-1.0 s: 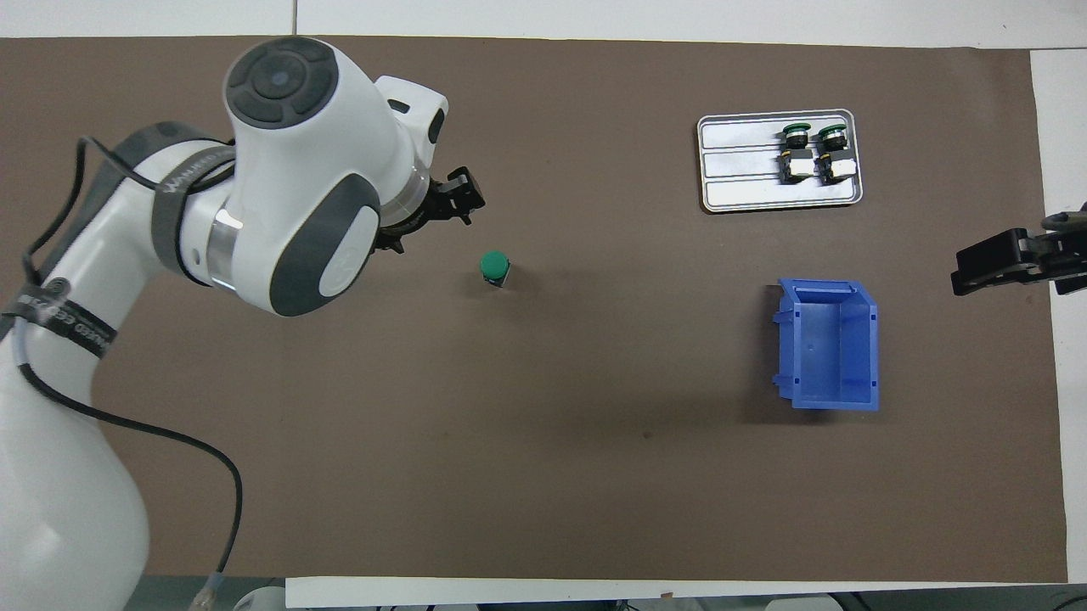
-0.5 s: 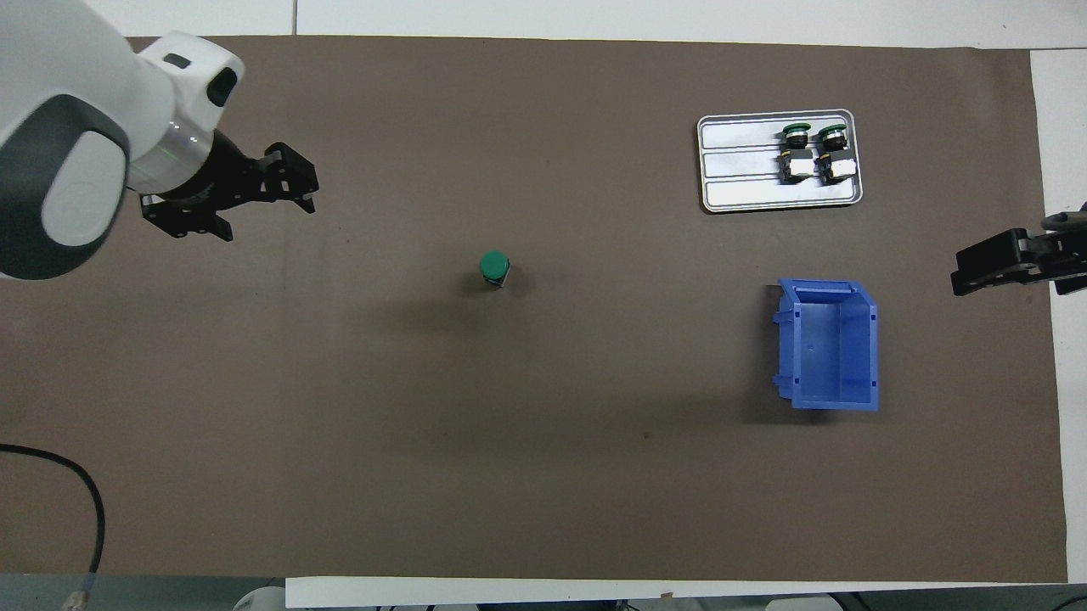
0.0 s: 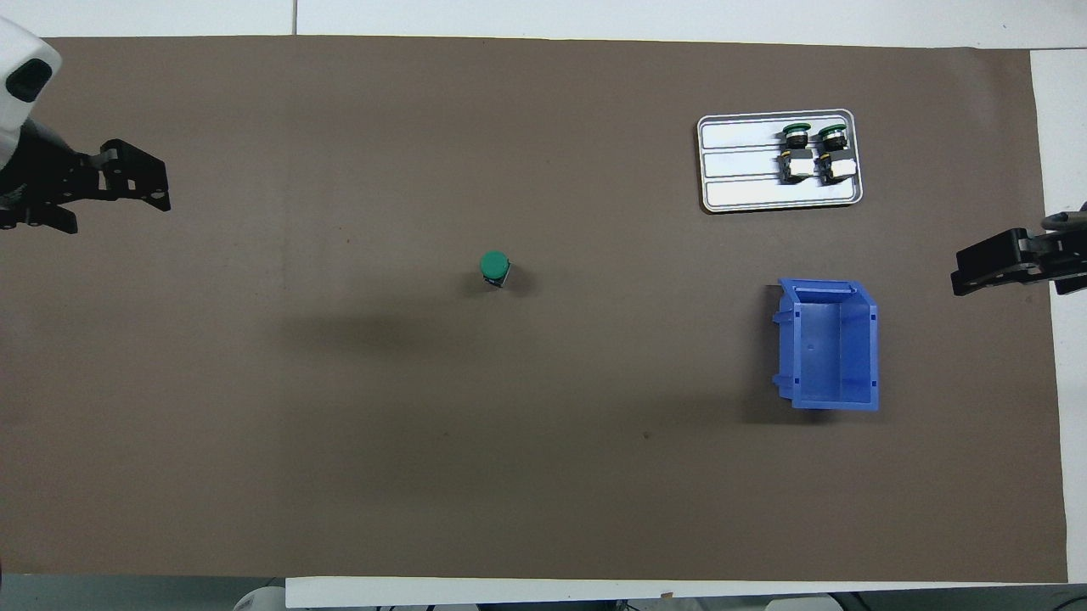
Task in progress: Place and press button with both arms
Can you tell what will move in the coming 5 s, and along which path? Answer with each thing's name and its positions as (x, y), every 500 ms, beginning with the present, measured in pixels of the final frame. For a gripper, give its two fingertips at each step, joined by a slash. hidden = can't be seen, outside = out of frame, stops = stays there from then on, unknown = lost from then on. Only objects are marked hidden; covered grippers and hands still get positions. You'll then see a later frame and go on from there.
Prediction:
robot's left gripper: (166, 199)/(80, 221) (64, 243)/outside (54, 247)/outside (56, 247)/outside (56, 247)/outside (46, 246)/outside (45, 246)/outside (46, 246)/outside (52, 250)/outside (60, 252)/outside (50, 253)/outside
robot's right gripper: (1057, 284)/(960, 284) (1003, 254)/(908, 265) (721, 218)/(636, 208) (534, 248)/(469, 223) (523, 278)/(466, 256) (520, 275)/(477, 259) (554, 256)/(533, 251) (810, 235)/(783, 237) (865, 304)/(841, 307) (854, 317)/(831, 321) (850, 321)/(824, 325)

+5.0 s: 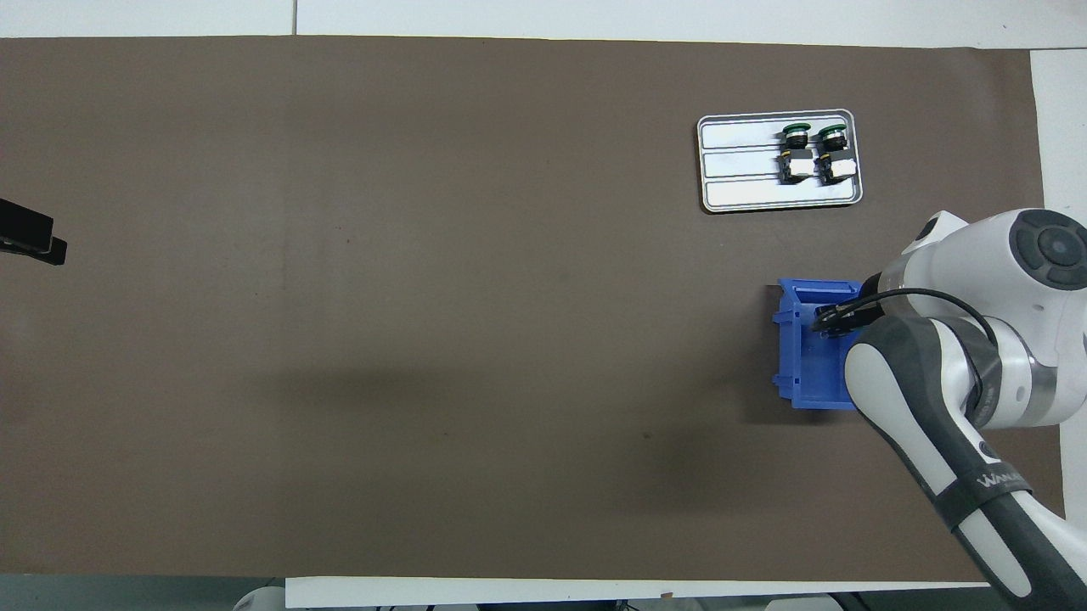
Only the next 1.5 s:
robot's left gripper: (50, 252)/outside (55, 267)/outside (50, 276)/outside (40, 281)/outside
robot's right gripper: (849, 321)/(824, 325) (906, 269)/(837, 281) (1054, 250)/(962, 260) (1044, 243)/(951, 255)

